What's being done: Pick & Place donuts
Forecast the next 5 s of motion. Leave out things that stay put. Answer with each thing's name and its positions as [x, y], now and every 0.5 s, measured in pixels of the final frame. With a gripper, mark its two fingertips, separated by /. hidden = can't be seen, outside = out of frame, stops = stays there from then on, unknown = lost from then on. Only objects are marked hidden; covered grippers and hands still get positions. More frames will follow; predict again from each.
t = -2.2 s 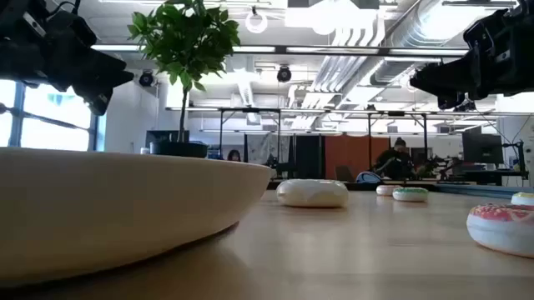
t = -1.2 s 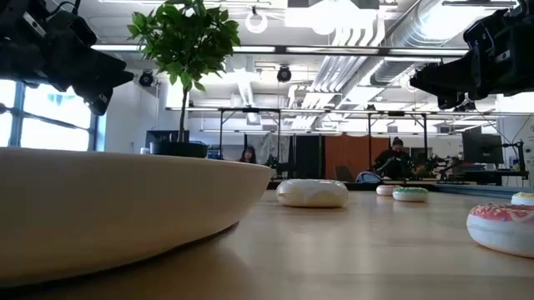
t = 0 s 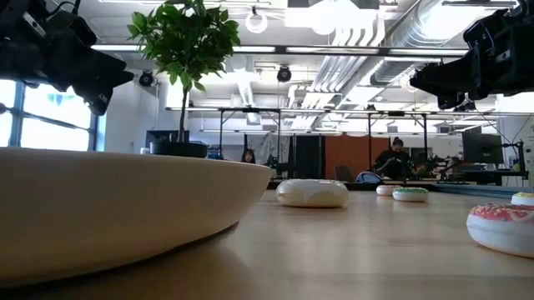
robot's left gripper: [132, 77]/[125, 67] [132, 76]/[125, 67] [142, 64]/[138, 54] [144, 39]/[140, 29] [150, 47]/[146, 37] [162, 58]/[160, 50] [180, 80]/[177, 69] [214, 138]/[215, 135] [199, 183]/[203, 187] [196, 190]/[197, 191] [149, 153]/[149, 153]
robot's right gripper: [416, 79]/[411, 83] [416, 78]/[411, 83] [416, 79]/[411, 83] [416, 78]/[411, 83] [428, 36]/[419, 44] [418, 35]/[412, 44] [418, 25]/[414, 33] [391, 42]/[389, 50] [381, 48]/[379, 56] stops

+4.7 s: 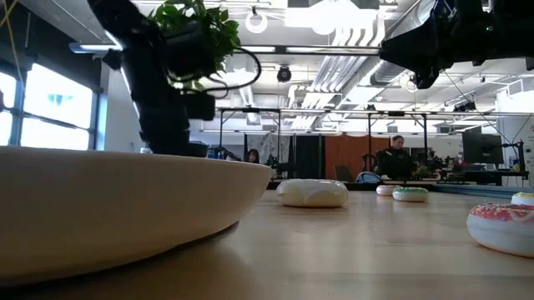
large white glazed donut: [312, 193] [312, 193] [312, 193] [312, 193] [312, 193] [312, 193] [312, 193] [311, 193] [304, 193] [292, 191] [279, 190]
robot's left gripper: [187, 184]/[187, 184] [88, 143]/[88, 143] [20, 152]/[20, 152] [11, 174]/[11, 180] [47, 141]/[45, 145] [216, 111]/[218, 105] [305, 144]/[308, 140] [330, 196]/[333, 197] [325, 185]/[326, 185] [317, 183]/[321, 184] [308, 194]/[310, 195]
robot's right gripper: [381, 46]/[379, 54] [382, 45]/[380, 54] [382, 45]/[379, 53] [382, 45]/[379, 54] [382, 48]/[380, 56] [376, 71]/[374, 79] [371, 89]/[370, 95] stops

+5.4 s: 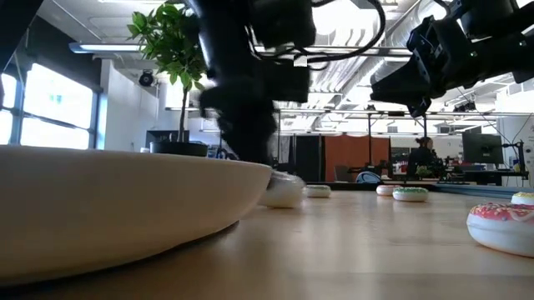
large white glazed donut: [270, 188] [158, 111] [73, 106] hidden hidden hidden hidden hidden hidden hidden hidden
robot's left gripper: [268, 187]/[267, 187] [148, 109]/[148, 109] [68, 89]/[68, 89] [37, 179]/[37, 179] [51, 185]/[47, 186] [54, 162]/[41, 162] [98, 121]/[91, 118] [115, 113]/[111, 110] [114, 109]/[107, 100] [127, 105]/[117, 100] [128, 102]/[118, 95]
robot's right gripper: [371, 89]/[369, 96] [371, 92]/[370, 99] [371, 92]/[370, 98] [369, 90]/[368, 97] [367, 90]/[366, 96] [366, 82]/[365, 89] [361, 36]/[358, 45] outside/[527, 105] outside outside outside

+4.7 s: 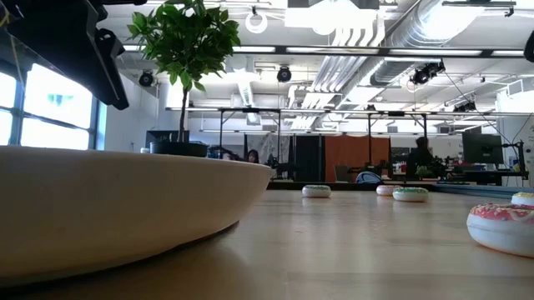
large pale pink donut: hidden hidden [403, 71] [330, 96] [307, 85] [295, 77] [298, 81] [294, 88] [283, 98] hidden hidden
robot's left gripper: [126, 105]/[116, 100] [128, 102]/[117, 95] [154, 90]/[150, 84] [229, 71]/[240, 59] [265, 68]/[275, 55] [278, 63]/[287, 50] [292, 80]/[301, 68] [293, 81]/[294, 80] [272, 95]/[272, 95] [178, 49]/[178, 49] outside
robot's right gripper: outside outside [396, 81]/[396, 82] [335, 103]/[336, 104] [312, 87]/[314, 88] [301, 81]/[302, 82] [300, 81]/[302, 83] [300, 89]/[302, 92] [300, 92]/[304, 100] [298, 93]/[303, 101] [295, 91]/[300, 99]

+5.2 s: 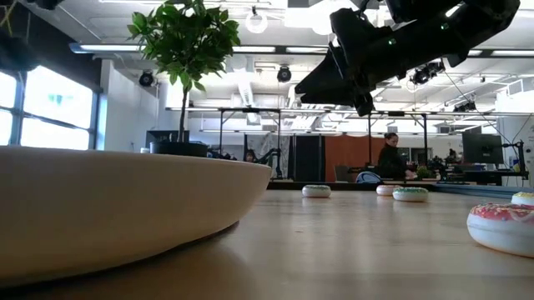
large pale pink donut: hidden hidden hidden hidden [2, 143] [4, 146] [9, 151] [12, 154] hidden hidden hidden
robot's left gripper: outside outside outside outside outside outside outside [14, 137]/outside [78, 114]/[65, 116] [165, 96]/[166, 95] [224, 130]/[233, 126]
robot's right gripper: [295, 91]/[300, 99] [295, 89]/[300, 98] [295, 89]/[300, 98] [295, 89]/[300, 98] [295, 89]/[300, 98] [295, 89]/[300, 98] [295, 90]/[300, 98] [295, 89]/[300, 98] [295, 88]/[299, 97] [294, 88]/[299, 96] [313, 126]/[317, 131]

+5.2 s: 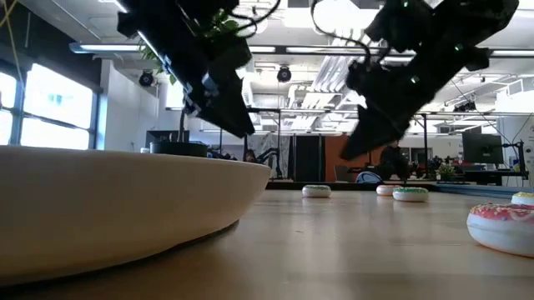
small green-frosted donut: [411, 194] [411, 194] [411, 194] [342, 145] [274, 95] [233, 66] hidden hidden hidden hidden hidden
robot's left gripper: [245, 135]/[253, 132] [245, 138]/[254, 136] [245, 138]/[254, 136] [243, 139]/[251, 136] [230, 87]/[239, 79] [225, 89]/[233, 82] [222, 91]/[230, 86] stops
robot's right gripper: [341, 157]/[344, 159] [396, 168]/[400, 167] [407, 195]/[411, 192] [377, 179]/[378, 179] [300, 33]/[300, 34] [191, 103]/[190, 107] [185, 118]/[185, 126] [314, 79]/[303, 98] [529, 159]/[486, 166] [512, 215]/[475, 213] [498, 222]/[484, 220]

